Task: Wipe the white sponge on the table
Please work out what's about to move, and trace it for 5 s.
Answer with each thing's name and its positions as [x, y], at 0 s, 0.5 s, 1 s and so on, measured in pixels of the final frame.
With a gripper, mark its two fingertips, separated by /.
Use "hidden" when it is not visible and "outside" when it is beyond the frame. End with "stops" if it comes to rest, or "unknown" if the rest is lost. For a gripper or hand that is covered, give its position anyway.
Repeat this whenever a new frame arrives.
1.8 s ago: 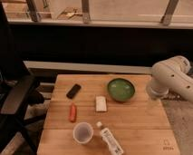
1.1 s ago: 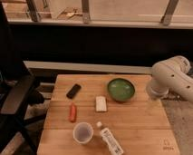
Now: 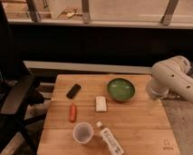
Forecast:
white sponge: [101, 104] [101, 104] [101, 104] [101, 104] [101, 104] [101, 104] [101, 104] [100, 104] [100, 105] [100, 104] [102, 108]
robot's right gripper: [149, 110]/[145, 92] [142, 108]/[140, 90] [122, 102]/[121, 85] [109, 103]/[107, 87] [108, 103]/[105, 87] [102, 108]/[99, 93] [101, 112]/[100, 98] [99, 114]/[98, 101] [98, 115]/[97, 105] [98, 107]/[97, 106] [101, 110]/[100, 109]

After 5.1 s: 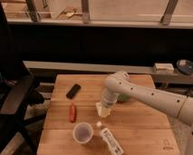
white sponge: [103, 109] [106, 110] [104, 111] [101, 112] [99, 113] [106, 101] [94, 101] [91, 109] [104, 111] [103, 102] [93, 102]
robot's right gripper: [101, 112]/[101, 111] [104, 114]/[104, 113] [96, 106]/[96, 105] [87, 109]/[87, 108] [98, 117]/[97, 116] [105, 106]/[105, 105] [92, 103]/[91, 102] [88, 112]/[88, 111] [103, 119]/[103, 118] [104, 106]/[104, 105] [91, 104]/[91, 103]

